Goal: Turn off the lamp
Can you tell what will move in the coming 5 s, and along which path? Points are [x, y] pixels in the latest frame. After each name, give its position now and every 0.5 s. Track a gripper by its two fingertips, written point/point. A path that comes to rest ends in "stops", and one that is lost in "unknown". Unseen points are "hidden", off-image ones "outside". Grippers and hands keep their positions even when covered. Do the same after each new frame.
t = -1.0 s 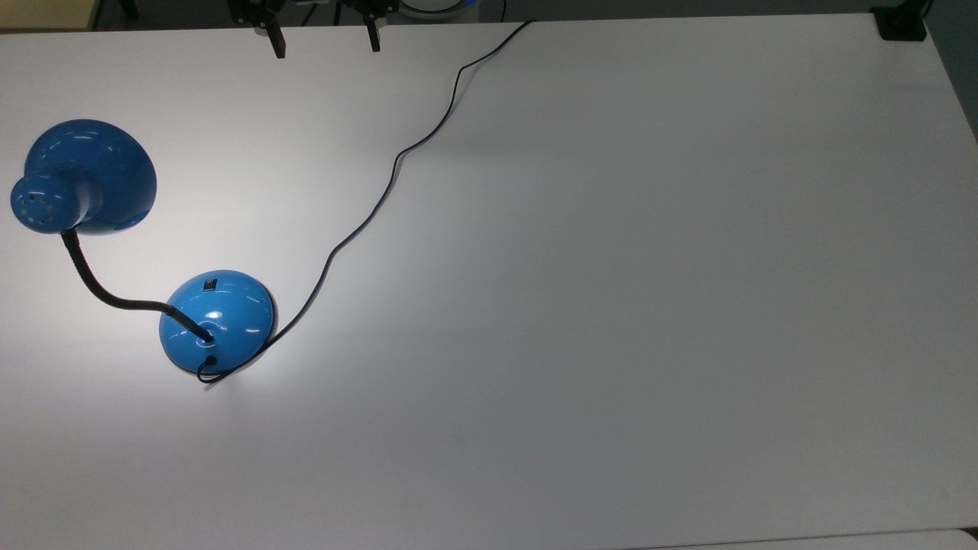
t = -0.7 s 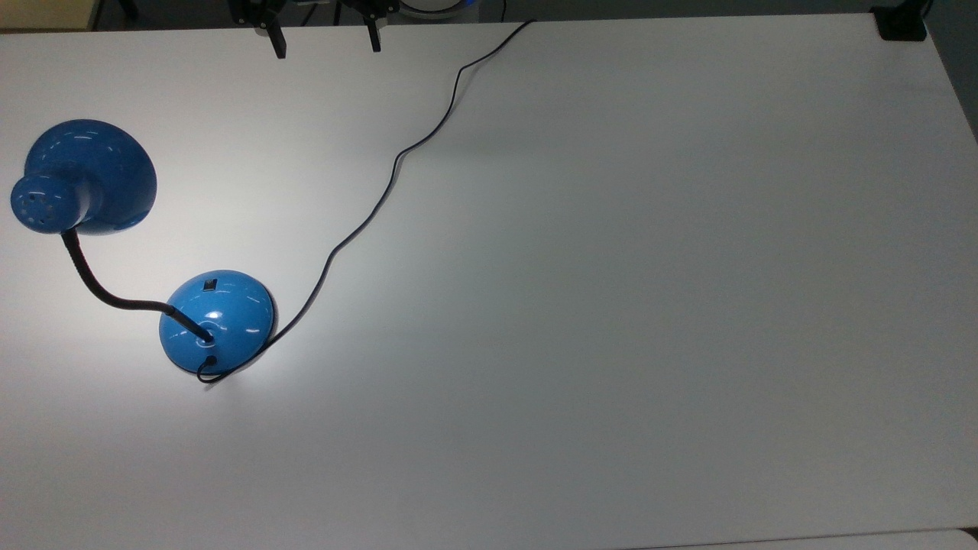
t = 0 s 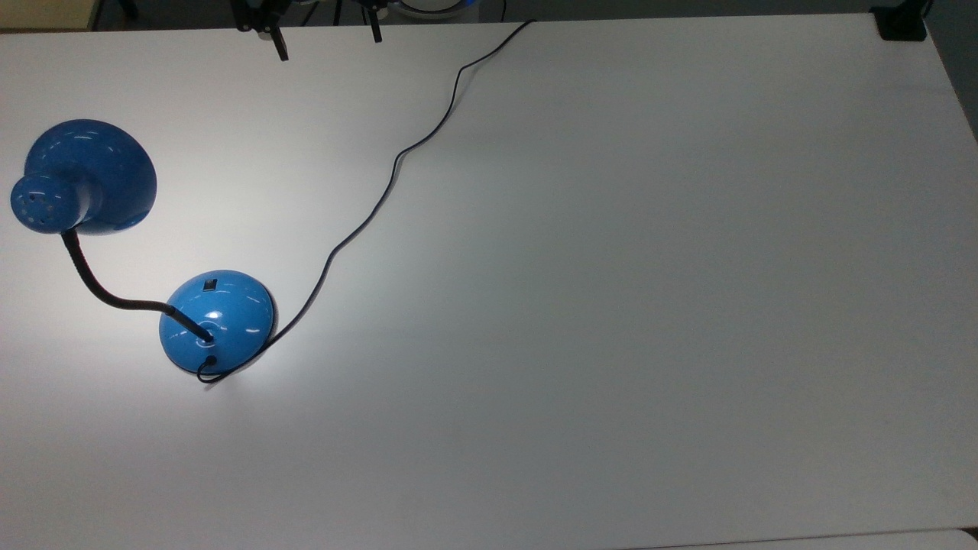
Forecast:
gripper: [287, 54]/[369, 38] [237, 83]/[302, 64] [244, 161]/[246, 161] [229, 226]/[230, 226] [198, 240]/[199, 240] [190, 255]/[190, 255] [193, 271]/[194, 271] [201, 281]/[202, 281] stops

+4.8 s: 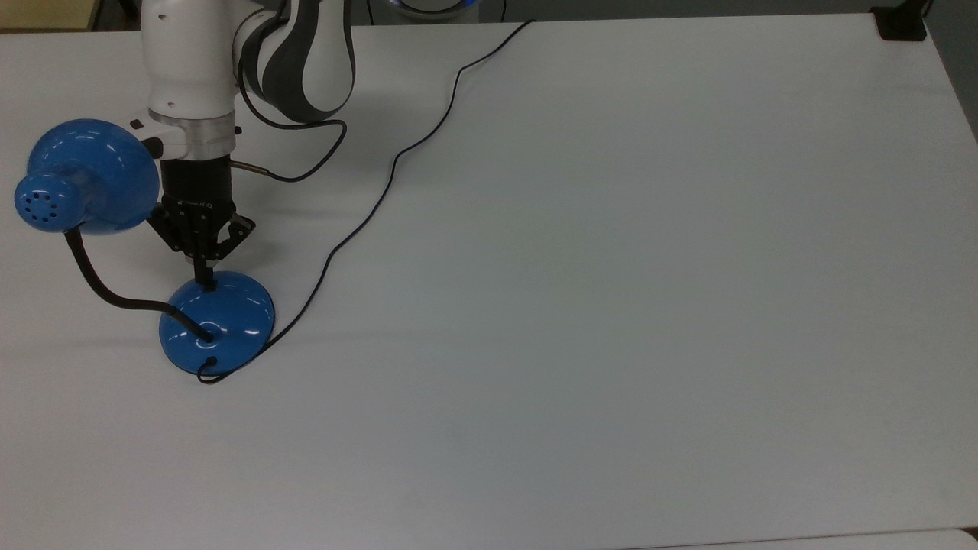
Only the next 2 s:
gripper: [204, 283]/[204, 283] [215, 264]/[215, 264] [235, 184]/[258, 179] [224, 55]/[294, 36] [273, 26]/[358, 25]

